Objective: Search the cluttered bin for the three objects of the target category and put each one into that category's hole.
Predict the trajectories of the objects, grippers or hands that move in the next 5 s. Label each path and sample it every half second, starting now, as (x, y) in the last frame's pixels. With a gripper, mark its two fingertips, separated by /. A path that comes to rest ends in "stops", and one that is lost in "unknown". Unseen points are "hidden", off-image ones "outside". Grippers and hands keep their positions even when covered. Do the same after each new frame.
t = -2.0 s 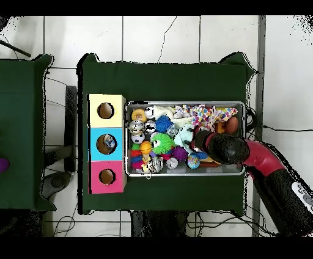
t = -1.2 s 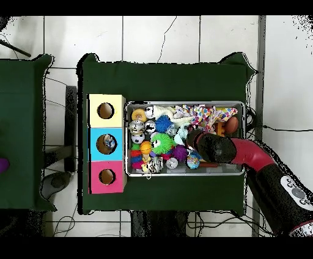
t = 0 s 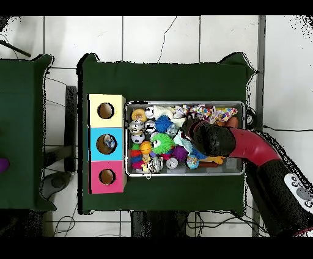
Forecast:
gripper: (182, 126)/(184, 116) (183, 124)/(185, 114) (185, 128)/(187, 119) (186, 132)/(189, 123) (186, 134)/(188, 125) (183, 132)/(185, 123) (183, 130)/(185, 121) (179, 131)/(180, 121) (173, 130)/(175, 121) (178, 130)/(181, 120) (180, 129)/(183, 120)

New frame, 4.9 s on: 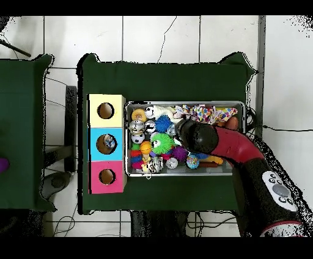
gripper: (180, 130)/(183, 120) (177, 128)/(180, 119) (178, 125)/(181, 116) (185, 125)/(189, 117) (178, 126)/(181, 117) (177, 124)/(180, 116) (180, 128)/(183, 119) (180, 130)/(183, 121) (180, 129)/(183, 121) (179, 130)/(182, 121) (175, 130)/(178, 121)

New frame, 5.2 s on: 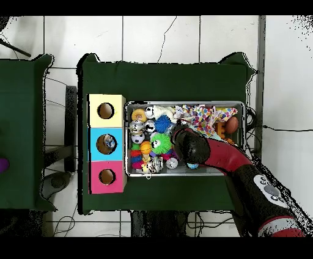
cream cloth: (169, 115) (168, 116) (168, 116) (168, 116) (168, 116) (168, 117) (168, 118) (168, 119) (168, 120) (170, 121) (172, 122)
shiny silver ball: (171, 130) (172, 130) (172, 130) (172, 130) (173, 131) (173, 133) (174, 135) (176, 136) (177, 136) (178, 136) (179, 135)
gripper: (175, 130)/(178, 122) (173, 131)/(176, 122) (172, 130)/(175, 122) (172, 129)/(174, 124) (173, 129)/(175, 124) (175, 133)/(177, 128) (176, 135)/(178, 129) (180, 136)/(182, 130) (182, 135)/(184, 129) (184, 134)/(186, 128) (185, 131)/(188, 125)

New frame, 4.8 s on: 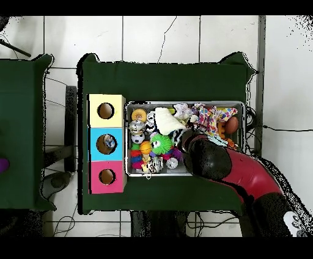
cream cloth: (170, 122) (173, 121) (174, 120) (172, 119) (167, 123) (164, 131) (161, 131) stops
shiny silver ball: (179, 135) (179, 134) (179, 134) (176, 134) (171, 136) (164, 141) hidden hidden hidden hidden hidden
gripper: (185, 133)/(187, 127) (185, 131)/(188, 125) (186, 131)/(189, 125) (183, 131)/(186, 125) (174, 133)/(177, 127) (165, 139)/(167, 133) (158, 139)/(160, 132) (155, 138)/(158, 132) (156, 139)/(158, 133) (158, 141)/(160, 135) (161, 135)/(163, 129)

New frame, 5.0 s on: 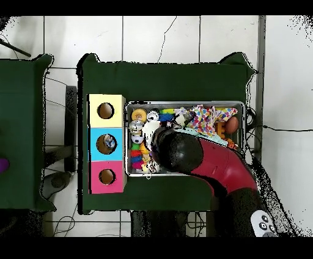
cream cloth: (159, 130) (159, 124) (158, 120) (157, 118) (157, 116) (156, 117) (152, 114) (150, 113) (147, 112) (144, 112) (142, 112)
gripper: (161, 135)/(163, 129) (163, 128)/(165, 121) (160, 124)/(163, 117) (159, 122)/(162, 116) (161, 123)/(164, 116) (152, 121)/(155, 115) (149, 118)/(152, 112) (148, 115)/(151, 109) (145, 114)/(148, 107) (141, 113)/(145, 107) (139, 113)/(143, 107)

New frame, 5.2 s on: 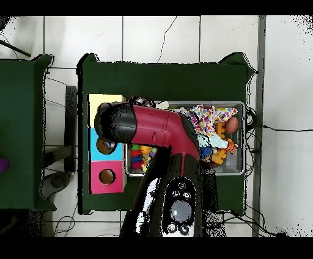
cream cloth: (142, 112) (141, 112) (141, 112) (141, 111) (139, 111) (146, 112) (153, 114) (150, 116) (144, 116) (141, 115) (141, 116)
gripper: (139, 113)/(142, 107) (138, 113)/(142, 107) (138, 114)/(141, 108) (133, 116)/(136, 110) (132, 118)/(135, 112) (146, 117)/(150, 112) (150, 119)/(154, 114) (141, 121)/(145, 116) (131, 120)/(134, 114) (133, 119)/(137, 113) (133, 123)/(136, 117)

